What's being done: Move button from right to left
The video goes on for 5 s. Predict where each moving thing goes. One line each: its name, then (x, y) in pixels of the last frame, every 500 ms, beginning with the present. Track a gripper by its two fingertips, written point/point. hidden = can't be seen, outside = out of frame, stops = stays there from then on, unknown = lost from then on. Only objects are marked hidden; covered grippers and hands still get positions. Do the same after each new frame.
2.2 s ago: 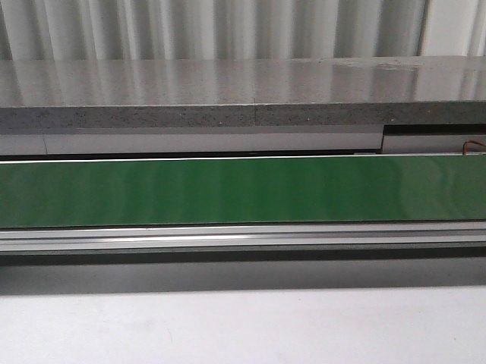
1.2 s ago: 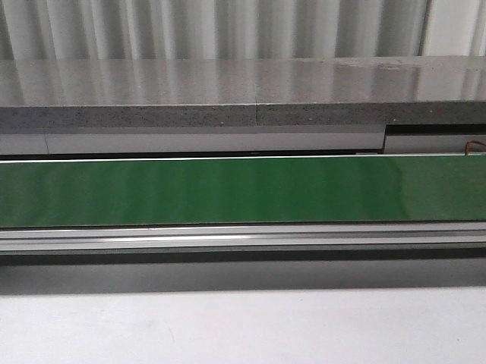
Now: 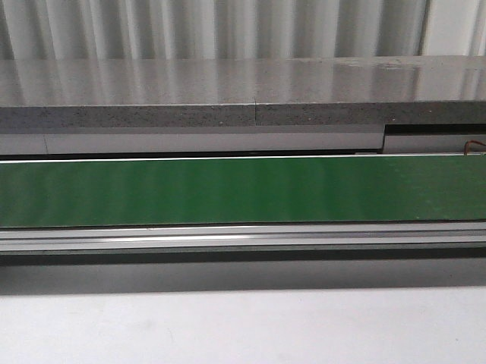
push button with yellow cap and blue base: hidden hidden hidden hidden hidden hidden hidden hidden (479, 160) (469, 163) (457, 170)

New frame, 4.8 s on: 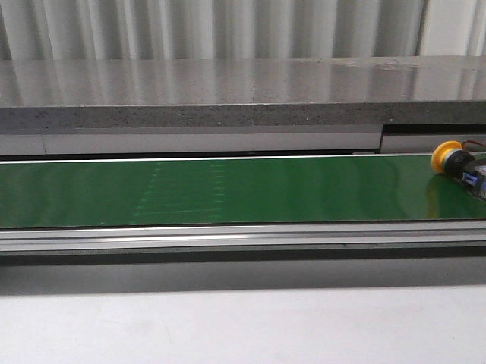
push button with yellow cap and blue base: (463, 168) (447, 172) (420, 173) (392, 174) (363, 175) (335, 175) (307, 176) (279, 177) (248, 177) (218, 178) (188, 179)
robot's left gripper: outside outside outside outside outside outside outside outside outside outside (33, 149)/(94, 135)

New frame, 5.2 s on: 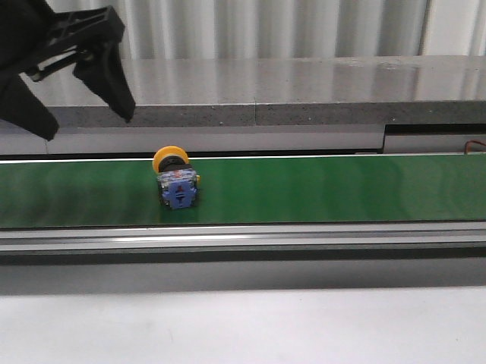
push button with yellow cap and blue base: (175, 179) (146, 180) (117, 181) (102, 181) hidden hidden hidden hidden hidden hidden hidden
robot's left gripper: (75, 152)/(133, 139) (126, 171)/(182, 161) (120, 211)/(163, 208) (84, 158)/(113, 158) outside outside outside outside outside outside outside

